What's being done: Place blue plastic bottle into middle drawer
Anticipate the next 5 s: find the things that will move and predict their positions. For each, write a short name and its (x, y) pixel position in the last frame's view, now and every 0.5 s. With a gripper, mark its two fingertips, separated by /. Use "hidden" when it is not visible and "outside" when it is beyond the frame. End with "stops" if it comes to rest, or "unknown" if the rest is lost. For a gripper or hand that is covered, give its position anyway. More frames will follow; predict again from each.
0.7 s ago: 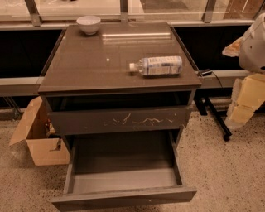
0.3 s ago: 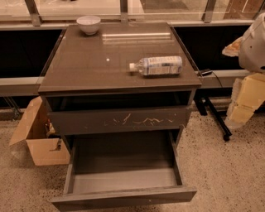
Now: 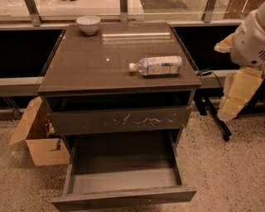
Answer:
clear plastic bottle with blue label: (158, 66) (158, 66) (158, 66) (158, 66) (158, 66) (158, 66) (158, 66) (156, 66) (152, 66) (146, 64) (140, 64)
robot gripper with yellow fingers: (223, 118)/(215, 48) (206, 108)/(200, 46) (194, 102)/(191, 45) (184, 95)/(185, 43) (175, 85)/(179, 38) (169, 83)/(174, 43) (164, 80)/(169, 47) (161, 78)/(164, 55) (160, 76)/(161, 59) (157, 75)/(156, 56) (153, 75)/(149, 55)

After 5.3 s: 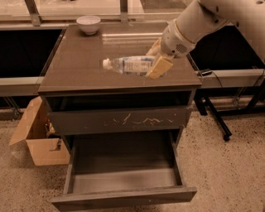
clear plastic bottle with blue label: (137, 66) (137, 90) (136, 113) (135, 128) (133, 138) (128, 153) (123, 158) (119, 160) (113, 164) (106, 167) (103, 170)
robot gripper with yellow fingers: (150, 77)/(146, 56) (151, 101)/(146, 79) (150, 125)/(145, 102) (149, 140)/(144, 118) (146, 151)/(141, 130) (139, 164)/(136, 145) (134, 169)/(131, 152) (129, 170)/(126, 154) (123, 173)/(121, 158) (115, 176)/(114, 161) (111, 179)/(111, 164)

